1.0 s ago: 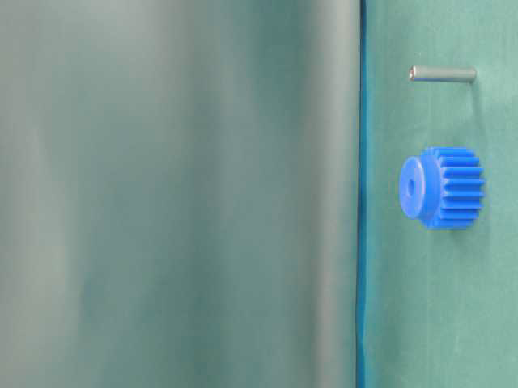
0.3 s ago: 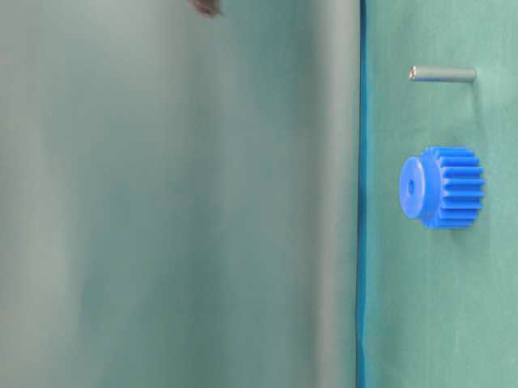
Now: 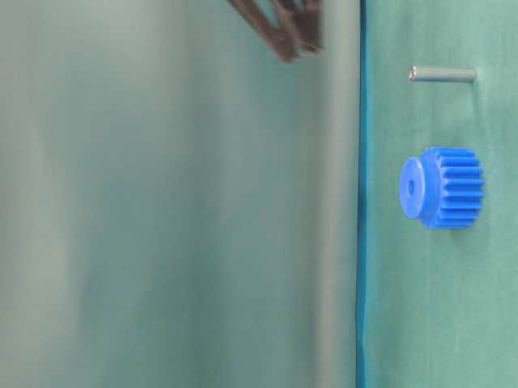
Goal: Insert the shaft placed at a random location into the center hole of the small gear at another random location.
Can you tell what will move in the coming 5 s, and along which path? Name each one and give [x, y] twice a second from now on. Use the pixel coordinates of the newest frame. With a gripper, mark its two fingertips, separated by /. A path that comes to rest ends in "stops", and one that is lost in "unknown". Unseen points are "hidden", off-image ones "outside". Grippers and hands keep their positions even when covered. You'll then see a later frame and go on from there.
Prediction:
silver metal shaft: [443, 74] [443, 74] [443, 74] [425, 77] [347, 82] [325, 97] [321, 180] [351, 184] [388, 187] [404, 187] [418, 186]
black robot gripper: [315, 53]/[290, 60] [411, 82]/[382, 82] [429, 83]/[409, 82] [407, 86]/[397, 86] [324, 89]/[316, 89] [303, 108]/[296, 106] [303, 191]/[296, 190] [334, 195]/[328, 194] [372, 199]/[366, 197] [388, 199]/[381, 197] [401, 199]/[395, 198]

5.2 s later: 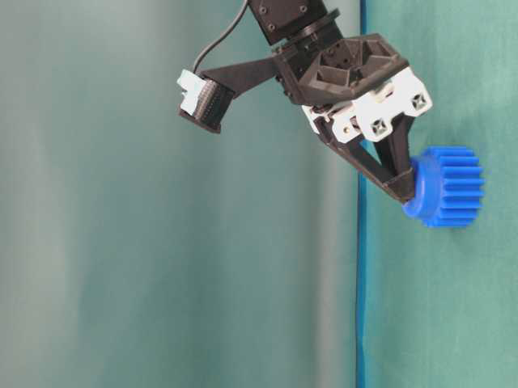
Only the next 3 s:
silver metal shaft: [424, 186] [433, 186] stops
black robot gripper: [407, 200]/[401, 198] [374, 209]/[359, 199] [328, 202]/[311, 190] [299, 129]/[282, 124] [290, 74]/[273, 76] [290, 60]/[272, 65] [290, 46]/[272, 53]

